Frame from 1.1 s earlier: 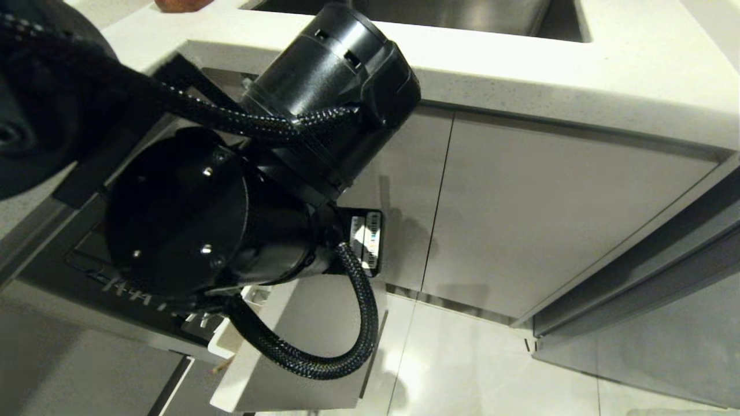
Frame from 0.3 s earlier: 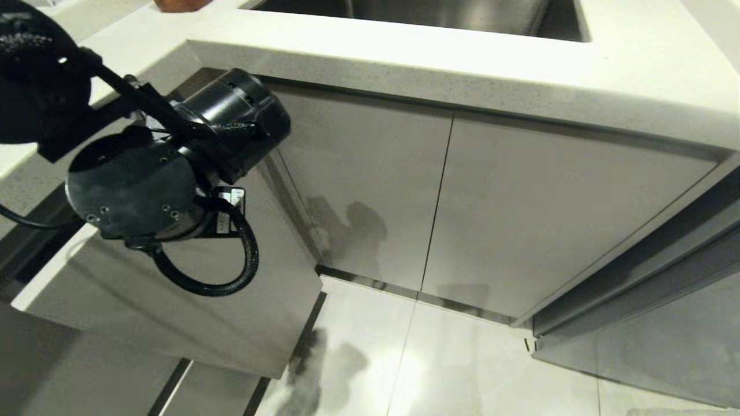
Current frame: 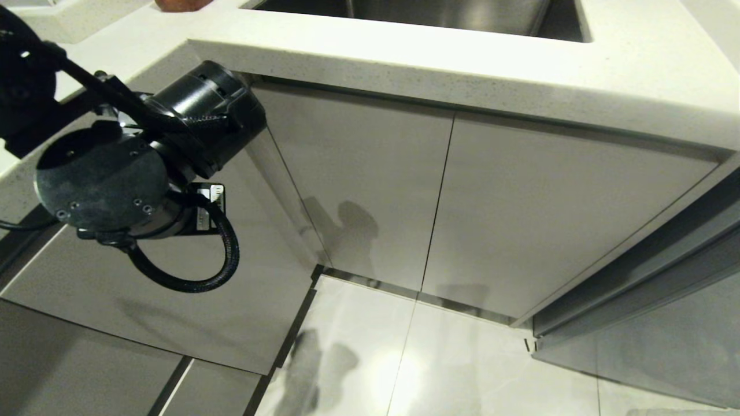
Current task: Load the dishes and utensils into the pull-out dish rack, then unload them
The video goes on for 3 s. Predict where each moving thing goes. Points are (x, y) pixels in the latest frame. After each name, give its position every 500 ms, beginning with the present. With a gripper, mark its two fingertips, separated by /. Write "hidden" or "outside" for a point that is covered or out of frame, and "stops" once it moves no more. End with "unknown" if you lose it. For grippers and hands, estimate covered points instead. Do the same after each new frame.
black robot gripper: (142, 203)/(133, 214) (102, 177)/(90, 191) outside outside outside outside outside

